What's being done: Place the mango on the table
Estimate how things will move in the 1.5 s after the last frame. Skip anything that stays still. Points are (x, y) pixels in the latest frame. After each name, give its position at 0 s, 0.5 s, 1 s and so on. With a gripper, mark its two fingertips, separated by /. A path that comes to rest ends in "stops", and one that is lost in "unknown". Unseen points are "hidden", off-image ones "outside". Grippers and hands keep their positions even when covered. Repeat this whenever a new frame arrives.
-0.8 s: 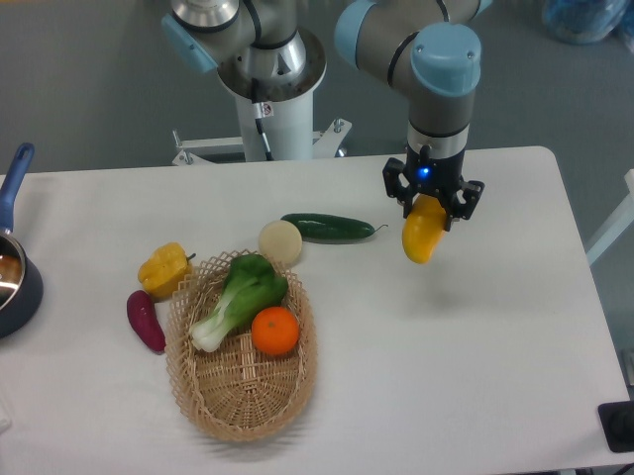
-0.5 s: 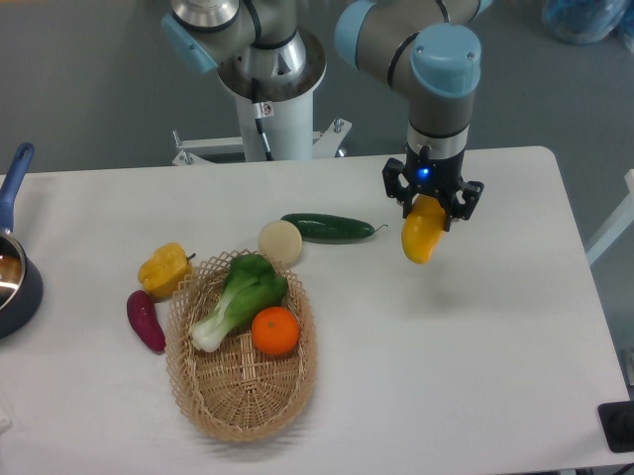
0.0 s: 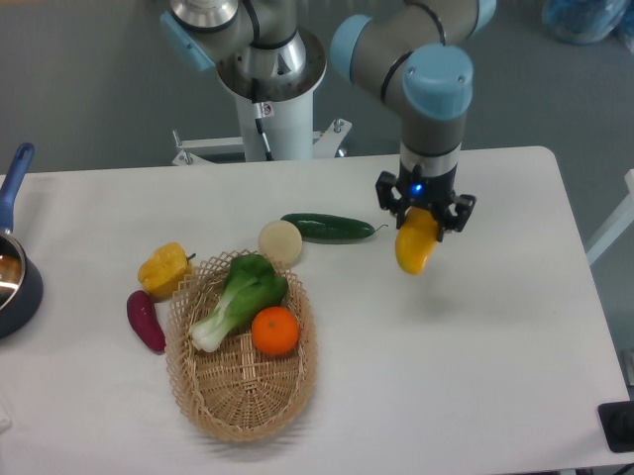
yellow mango: (416, 240) (399, 266) (399, 300) (400, 308)
gripper: (432, 237)/(407, 229) (410, 257)/(387, 249) (417, 289)/(390, 283) (429, 299)/(378, 288)

